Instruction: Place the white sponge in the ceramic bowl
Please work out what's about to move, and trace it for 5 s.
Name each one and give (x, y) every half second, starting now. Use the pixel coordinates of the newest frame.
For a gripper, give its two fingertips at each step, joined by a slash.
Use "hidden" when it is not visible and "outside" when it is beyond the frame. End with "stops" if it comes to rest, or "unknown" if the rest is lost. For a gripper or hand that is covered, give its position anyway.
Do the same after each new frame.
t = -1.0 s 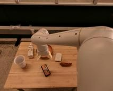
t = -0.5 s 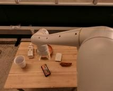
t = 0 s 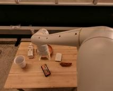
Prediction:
white sponge: (58, 57) (58, 57) (58, 57) (58, 57) (58, 57) (58, 57) (58, 57) (59, 57) (59, 57) (56, 52) (49, 50)
robot's right gripper: (39, 60)/(50, 59) (39, 60)/(50, 59) (39, 60)/(50, 59) (44, 60)/(54, 59) (53, 58)/(62, 58) (53, 57)/(62, 57) (54, 58)/(63, 58) (56, 58)/(61, 58) (59, 57)/(60, 57) (55, 52)/(56, 52) (47, 50)/(50, 50)

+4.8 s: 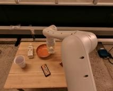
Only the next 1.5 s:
white sponge: (51, 50) (46, 49) (45, 51) (44, 52)
robot's right gripper: (51, 50)/(52, 50) (42, 51)/(49, 49) (40, 51)/(50, 48) (41, 48)/(51, 45)

